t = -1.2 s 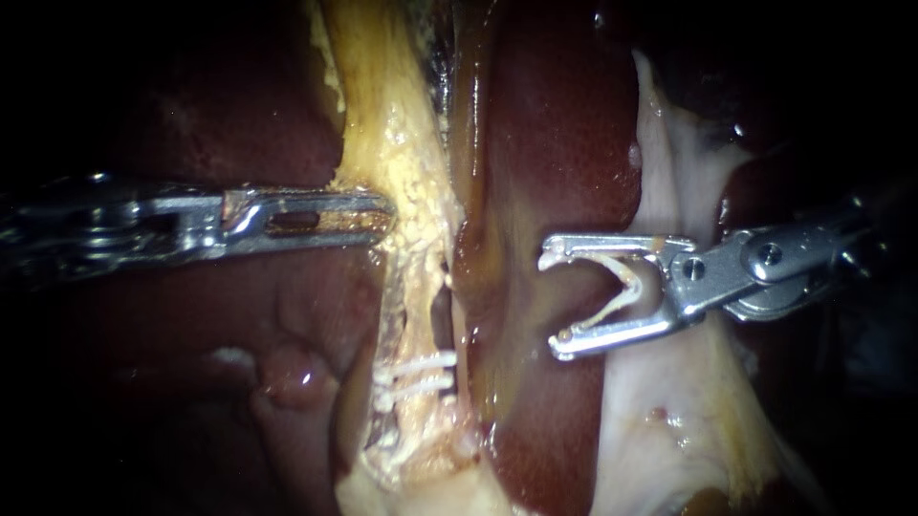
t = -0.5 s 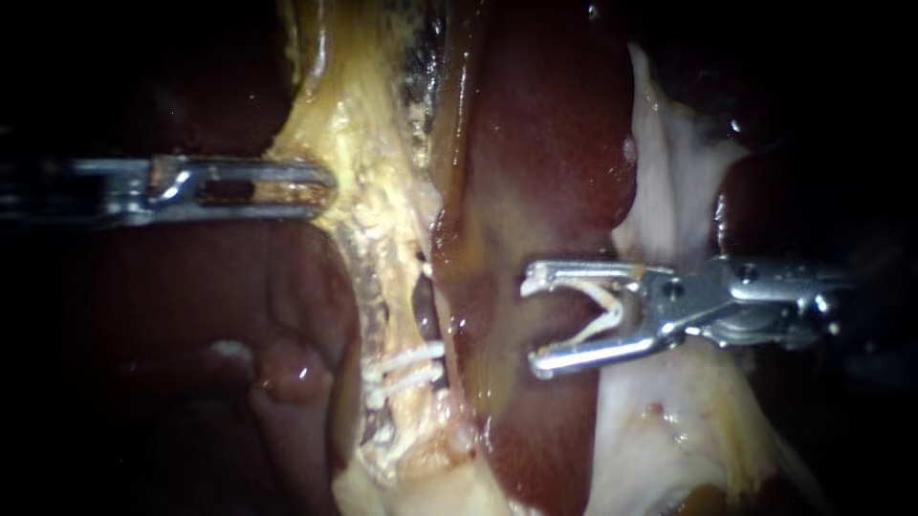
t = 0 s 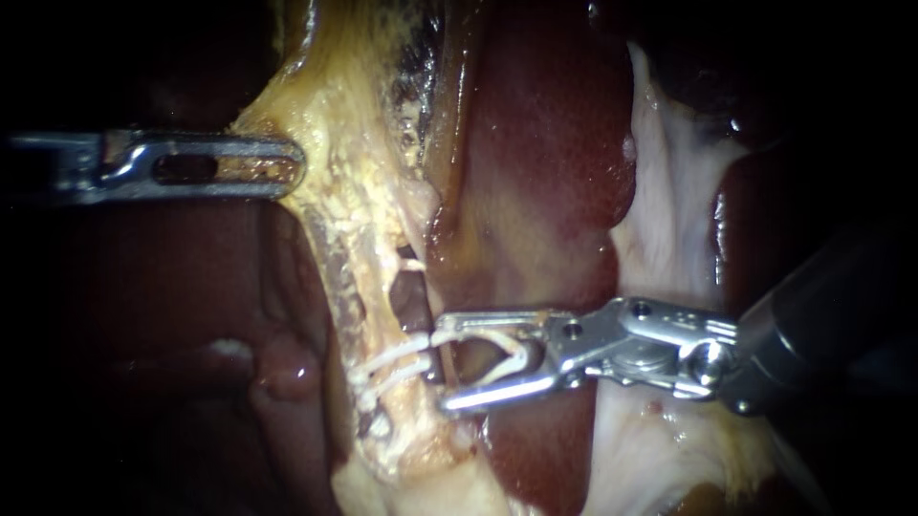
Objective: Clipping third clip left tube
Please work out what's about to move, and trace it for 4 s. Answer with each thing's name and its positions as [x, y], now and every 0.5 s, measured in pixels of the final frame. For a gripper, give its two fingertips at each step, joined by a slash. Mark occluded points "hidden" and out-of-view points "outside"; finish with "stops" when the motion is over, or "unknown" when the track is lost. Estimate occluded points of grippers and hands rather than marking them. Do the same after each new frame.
white surgical clip: [485, 364] [442, 331] [413, 320] [403, 318] [397, 333] [390, 348] [355, 344] [341, 323] [349, 280]
right gripper: [436, 327]/[443, 406] [396, 301]/[402, 372] [369, 289]/[373, 359] [360, 290]/[363, 359] [352, 307]/[358, 376] [342, 325]/[353, 390] [302, 329]/[320, 376] [285, 314]/[301, 346] [292, 275]/[304, 297]

